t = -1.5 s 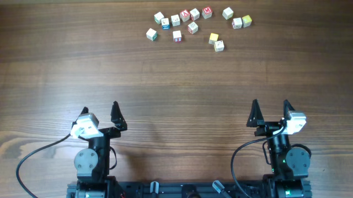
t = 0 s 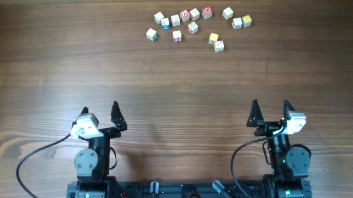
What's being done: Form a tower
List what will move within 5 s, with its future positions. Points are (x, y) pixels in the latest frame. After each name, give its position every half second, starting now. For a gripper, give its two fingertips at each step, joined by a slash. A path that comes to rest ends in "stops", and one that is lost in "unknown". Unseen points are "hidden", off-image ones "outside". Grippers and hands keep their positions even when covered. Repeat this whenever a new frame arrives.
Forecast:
robot's left gripper: (87, 108)/(115, 103) (87, 108)/(115, 103) (92, 106)/(120, 103) (92, 85)/(123, 87) (107, 48)/(137, 50) (146, 25)/(173, 30) (157, 4)/(182, 8) (166, 16)/(189, 20) (171, 31)/(193, 34) (174, 37)/(184, 38) (174, 40)/(181, 40)

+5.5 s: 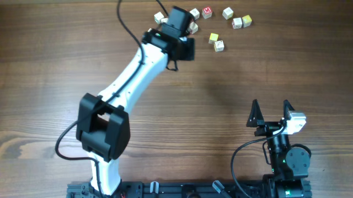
robot's left gripper: (180, 50)/(189, 50) (186, 79)/(196, 79) (183, 81)/(195, 79) (188, 72)/(206, 68) (189, 78)/(204, 72) (188, 79)/(196, 76) (181, 83)/(188, 82) (187, 84)/(194, 84) (187, 83)/(194, 83) (183, 82)/(198, 82) (184, 77)/(198, 77)

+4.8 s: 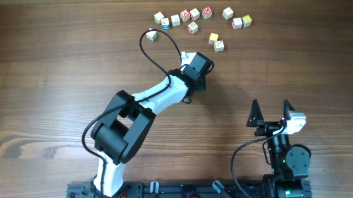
robot's left gripper: (183, 80)/(199, 80) (184, 76)/(195, 76) (184, 76)/(195, 76) (160, 68)/(189, 68) (93, 94)/(128, 84) (71, 123)/(108, 111) (58, 140)/(97, 129) (67, 142)/(105, 132) stops
robot's right gripper: (255, 100)/(284, 100) (255, 100)/(284, 100) (255, 100)/(284, 100) (255, 100)/(284, 100) (255, 100)/(284, 100) (255, 100)/(284, 100) (255, 100)/(284, 100) (252, 101)/(271, 102) (245, 86)/(268, 86) (229, 49)/(250, 56) (212, 24)/(236, 30)

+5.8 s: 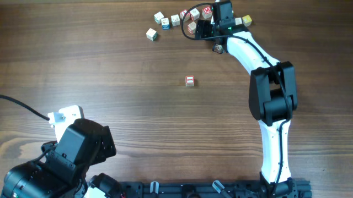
robot's right gripper: (198, 29)/(219, 30) (203, 33)/(213, 31) (207, 34)/(213, 33) (190, 32)/(198, 30) (186, 55)/(195, 55) (187, 73)/(194, 73) (187, 76)/(194, 76) (186, 77)/(193, 77) (186, 78)/(193, 78) (183, 78)/(197, 78) (179, 79)/(200, 78)

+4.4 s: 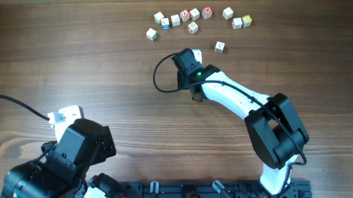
robot's right gripper: (185, 78)/(195, 78) (180, 78)/(200, 78) (185, 75)/(206, 75) (180, 77)/(199, 77) (180, 79)/(196, 78) (179, 84)/(202, 75) (174, 23)/(202, 7) (186, 68)/(198, 48) (184, 75)/(186, 53) (191, 77)/(191, 54) (188, 88)/(187, 67)

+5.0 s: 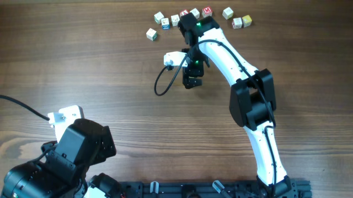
robot's right gripper: (188, 88)/(187, 67) (189, 86)/(188, 66) (189, 88)/(189, 71) (189, 86)/(188, 72) (189, 89)/(189, 70) (194, 88)/(193, 70) (191, 87)/(191, 73) (191, 85)/(191, 75) (191, 85)/(191, 75) (190, 83)/(190, 77) (187, 90)/(188, 70)

